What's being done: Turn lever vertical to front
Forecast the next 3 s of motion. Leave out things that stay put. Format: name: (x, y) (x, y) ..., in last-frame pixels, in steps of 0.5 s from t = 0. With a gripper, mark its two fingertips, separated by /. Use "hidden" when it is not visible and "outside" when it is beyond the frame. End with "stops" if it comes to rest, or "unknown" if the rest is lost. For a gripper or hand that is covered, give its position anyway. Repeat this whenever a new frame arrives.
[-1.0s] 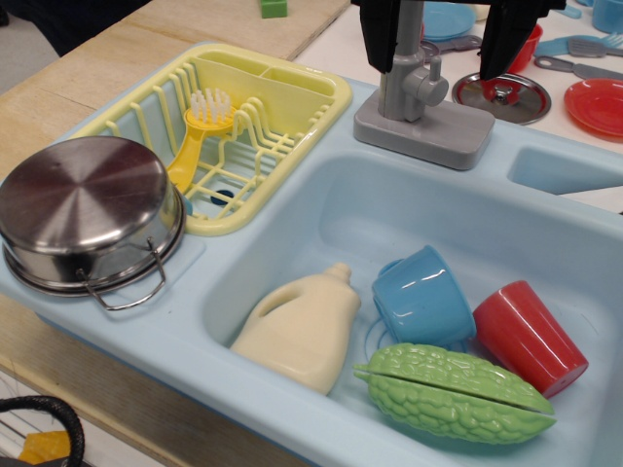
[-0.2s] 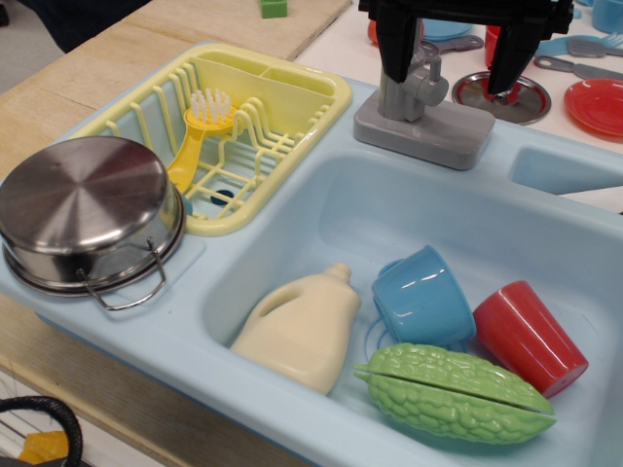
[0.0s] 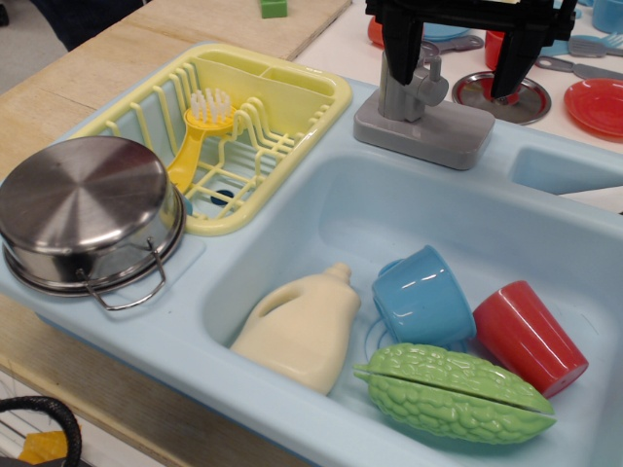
black robot gripper: (404, 84)/(498, 97) (414, 86)/(504, 99) (422, 86)/(485, 95) (422, 88)/(443, 92) (417, 91)/(435, 94) (402, 119)/(422, 120) (378, 185)/(393, 185)

